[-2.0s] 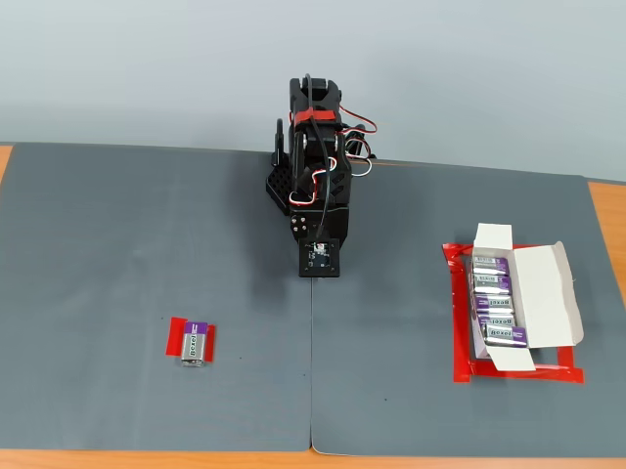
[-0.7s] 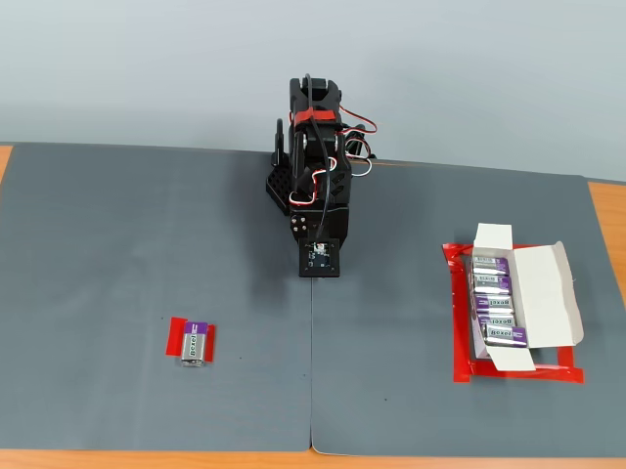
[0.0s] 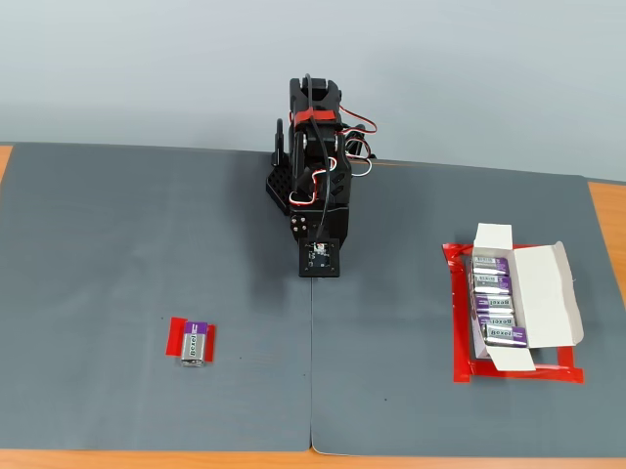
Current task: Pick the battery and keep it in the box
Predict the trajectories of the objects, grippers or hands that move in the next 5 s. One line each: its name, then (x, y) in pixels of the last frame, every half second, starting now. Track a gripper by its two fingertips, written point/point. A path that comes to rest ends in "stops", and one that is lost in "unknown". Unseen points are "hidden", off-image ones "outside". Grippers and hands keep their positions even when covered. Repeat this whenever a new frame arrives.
gripper: (308, 279)/(308, 279) (307, 277)/(307, 277) (303, 281)/(303, 281) (233, 293)/(233, 293) (222, 313)/(228, 304) (214, 328)/(223, 312) (201, 338)/(213, 319) (196, 343)/(208, 322) (200, 347)/(212, 325) (196, 352)/(208, 330) (195, 354)/(207, 331)

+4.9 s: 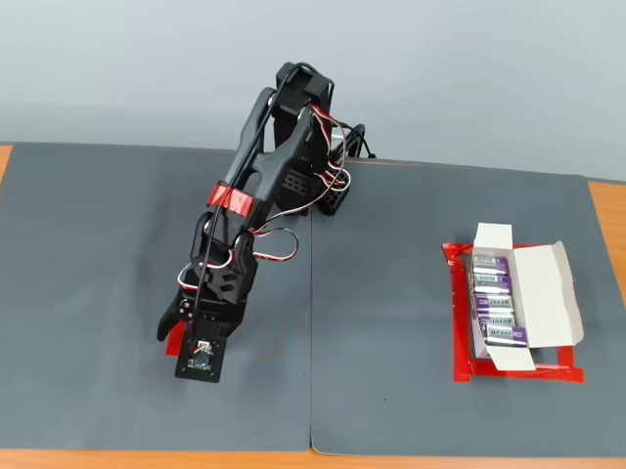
purple and silver 9V battery: (195, 344) (195, 344) (195, 344) hidden hidden hidden (232, 335) (341, 338) (436, 312) (484, 283) (497, 285)
gripper: (195, 354)/(207, 331) (195, 355)/(206, 332) (194, 355)/(205, 334) (194, 355)/(199, 345) (194, 355)/(199, 346) (196, 344)/(202, 335) (228, 344)/(232, 336) (344, 349)/(340, 342) (446, 322)/(436, 318) (501, 282)/(488, 281) (517, 285)/(503, 284)

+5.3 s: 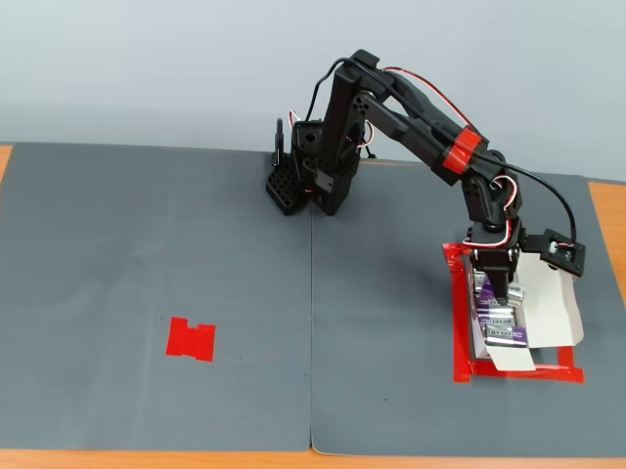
purple and silver 9V battery: (502, 291) (499, 296) (498, 304) stops
gripper: (516, 295)/(503, 293) (512, 301)/(499, 298) (513, 301)/(495, 296) (520, 297)/(512, 296) (494, 279)/(493, 279) (398, 256)/(398, 256) (317, 256)/(317, 256) (304, 294)/(304, 294) (299, 294)/(299, 294) (308, 278)/(308, 278) (312, 278)/(312, 278)

